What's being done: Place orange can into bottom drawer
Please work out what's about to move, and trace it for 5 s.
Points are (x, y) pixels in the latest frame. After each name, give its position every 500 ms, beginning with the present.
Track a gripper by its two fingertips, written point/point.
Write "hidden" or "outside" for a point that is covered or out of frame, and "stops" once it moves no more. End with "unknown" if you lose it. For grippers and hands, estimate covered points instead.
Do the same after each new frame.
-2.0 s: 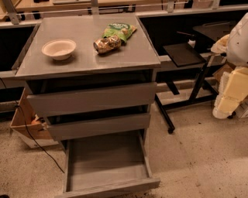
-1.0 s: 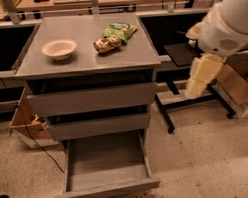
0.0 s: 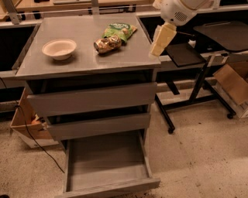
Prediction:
robot gripper with pale yellow fingers: (153, 57)/(152, 51) (151, 59)/(149, 53) (143, 58)/(141, 51) (133, 55)/(131, 48) (123, 53)/(121, 44) (114, 53)/(112, 44) (105, 53)/(103, 43) (103, 53)/(101, 43) (102, 53)/(100, 43) (103, 51)/(101, 42) (109, 46)/(107, 40)

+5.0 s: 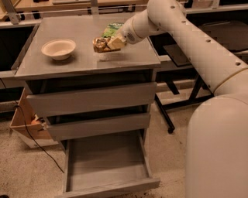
crumpled orange can: (107, 44) (110, 45) (114, 50) (118, 59) (117, 65) (118, 89) (117, 114) (116, 126) (114, 129) (111, 137) (110, 146)
robot gripper with pale yellow fingers: (109, 46)/(107, 40) (113, 46)/(111, 40) (118, 51)/(116, 44) (123, 60)/(120, 53) (122, 65)/(119, 59) (123, 90)/(120, 83) (122, 115)/(119, 108) (120, 127)/(118, 121) (119, 130)/(117, 124) (114, 138)/(113, 132) (113, 147)/(111, 142)

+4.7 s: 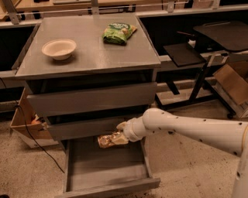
crumpled orange can: (110, 140) (110, 149) (111, 156) (110, 157) (111, 158) (112, 160) (111, 166) (110, 173) (110, 175) stops
robot gripper with pale yellow fingers: (113, 141)/(111, 135) (113, 150)/(111, 145) (114, 157)/(112, 152) (113, 157)/(111, 153) (113, 159)/(111, 154) (113, 160)/(112, 156) (116, 161)/(115, 156) (119, 161)/(120, 155) (121, 163)/(124, 153) (123, 164)/(127, 150) (125, 166)/(130, 148)

